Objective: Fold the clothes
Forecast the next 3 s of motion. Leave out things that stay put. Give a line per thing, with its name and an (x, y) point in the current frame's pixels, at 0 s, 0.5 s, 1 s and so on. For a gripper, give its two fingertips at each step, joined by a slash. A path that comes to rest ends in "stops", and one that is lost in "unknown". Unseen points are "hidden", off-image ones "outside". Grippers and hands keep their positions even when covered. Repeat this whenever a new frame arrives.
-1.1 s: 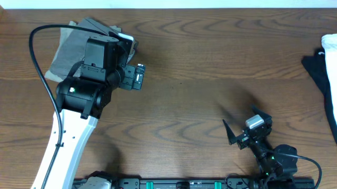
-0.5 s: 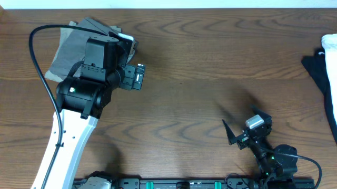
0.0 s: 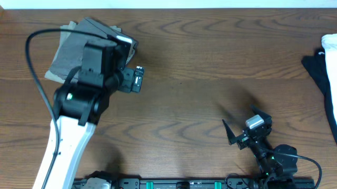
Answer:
robot's left gripper: (108, 61)/(138, 70) (84, 73)/(117, 76) (78, 99)/(112, 100) (88, 107)/(118, 108) (93, 107)/(121, 108) stops

